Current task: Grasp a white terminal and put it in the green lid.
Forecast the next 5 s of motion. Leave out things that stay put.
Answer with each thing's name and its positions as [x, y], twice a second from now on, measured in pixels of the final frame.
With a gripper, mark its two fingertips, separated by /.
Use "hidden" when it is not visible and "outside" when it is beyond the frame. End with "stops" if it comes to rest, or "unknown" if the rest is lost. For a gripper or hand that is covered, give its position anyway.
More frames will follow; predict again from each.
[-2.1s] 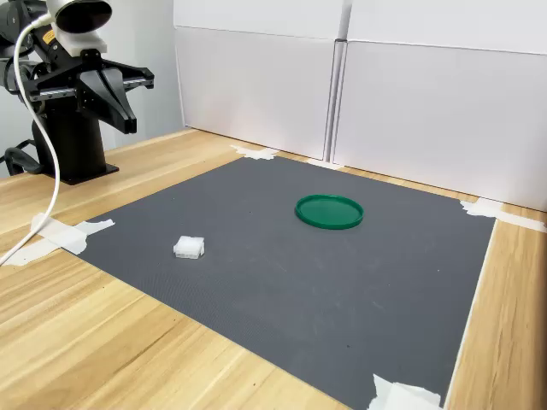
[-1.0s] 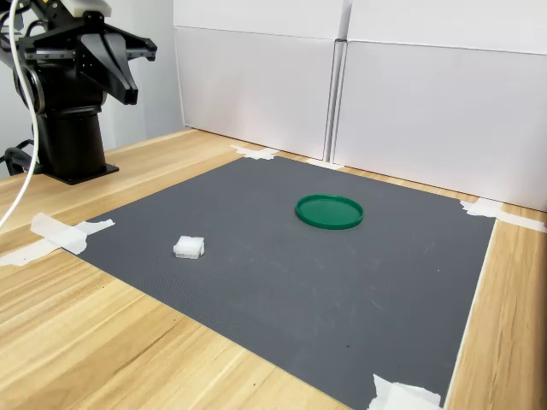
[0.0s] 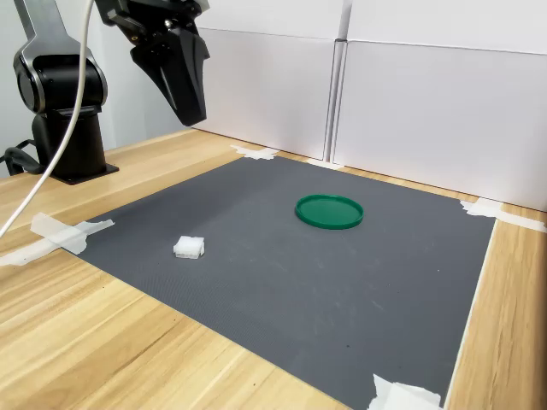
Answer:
white terminal block: [189, 248] [189, 248] [189, 248] [189, 248] [189, 248] [189, 248] [193, 239] [198, 226] hidden hidden hidden
gripper: [196, 124]/[196, 124] [190, 149]/[190, 149] [175, 174]/[176, 180] [181, 190]/[185, 207] [177, 207]/[181, 232] [182, 232]/[186, 261] [185, 241]/[187, 255] [194, 207]/[196, 217] [275, 135]/[283, 141] [313, 127]/[324, 132] [323, 158]/[335, 164]

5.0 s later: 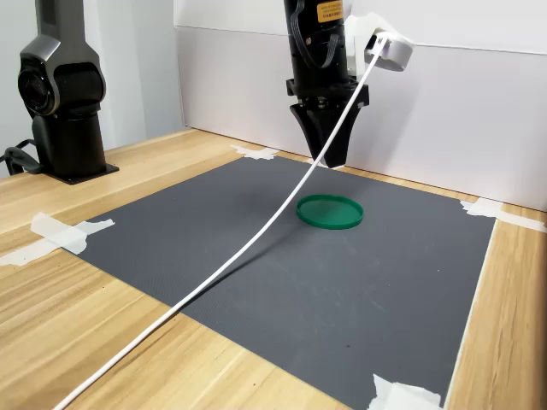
white terminal block: hidden [327, 193] [316, 209] [309, 219] stops
gripper: [323, 158]/[335, 164] [321, 162]/[342, 173] [320, 158]/[344, 170] [322, 122]/[331, 123] [257, 139]/[257, 139] [235, 146]/[240, 151] [254, 155]/[275, 170] [289, 158]/[305, 174] [296, 184]/[315, 202] [302, 191]/[321, 208] [296, 204]/[313, 224]

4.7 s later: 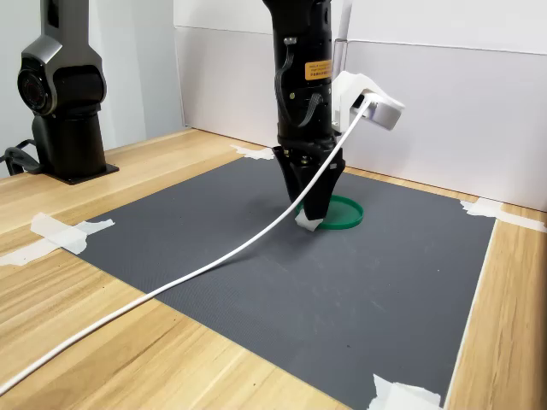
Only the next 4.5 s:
white terminal block: [309, 219] [309, 219] [308, 217] [316, 195] [324, 173] [331, 159] [331, 179] [332, 199] stops
gripper: [299, 198]/[317, 217] [299, 206]/[314, 224] [301, 213]/[310, 225] [305, 195]/[314, 205] [315, 162]/[325, 169] [323, 156]/[337, 161] [320, 193]/[334, 201] [316, 194]/[338, 206] [340, 126]/[356, 127] [287, 13]/[287, 13]

